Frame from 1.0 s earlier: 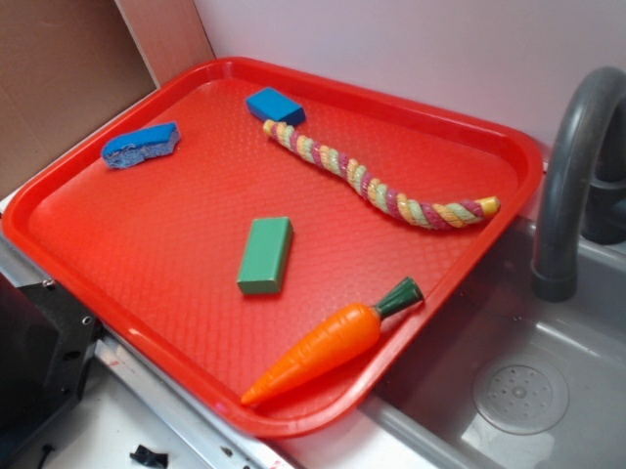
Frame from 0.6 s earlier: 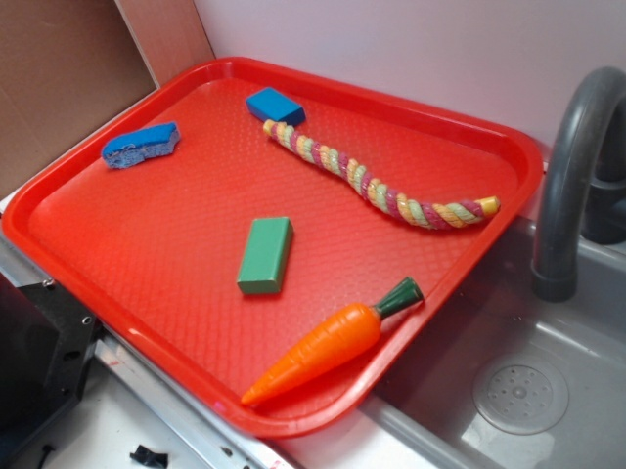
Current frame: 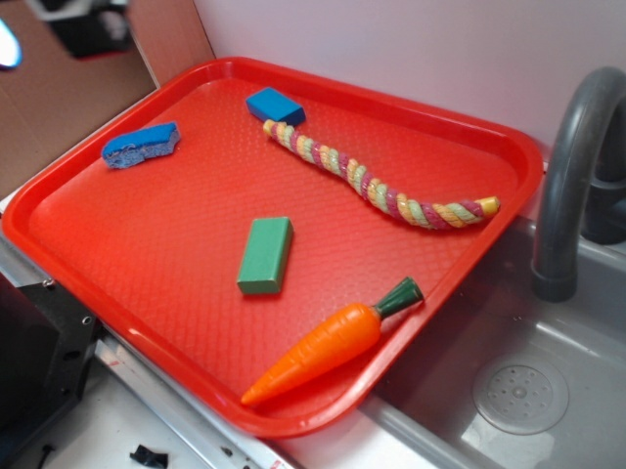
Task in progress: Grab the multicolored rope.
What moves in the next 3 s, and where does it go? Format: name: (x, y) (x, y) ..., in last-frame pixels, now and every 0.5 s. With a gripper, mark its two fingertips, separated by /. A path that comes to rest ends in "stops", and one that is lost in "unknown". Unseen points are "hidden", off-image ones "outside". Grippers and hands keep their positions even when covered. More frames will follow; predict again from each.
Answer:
multicolored rope: (372, 188) (372, 188) (372, 188) (372, 188) (354, 184) (310, 176) (266, 167)
robot's right gripper: (15, 60)/(103, 49) (174, 112)/(257, 77) (273, 149)/(345, 117) (307, 170)/(376, 142) (328, 175)/(374, 158) (340, 173)/(366, 162) (282, 126)/(313, 121)

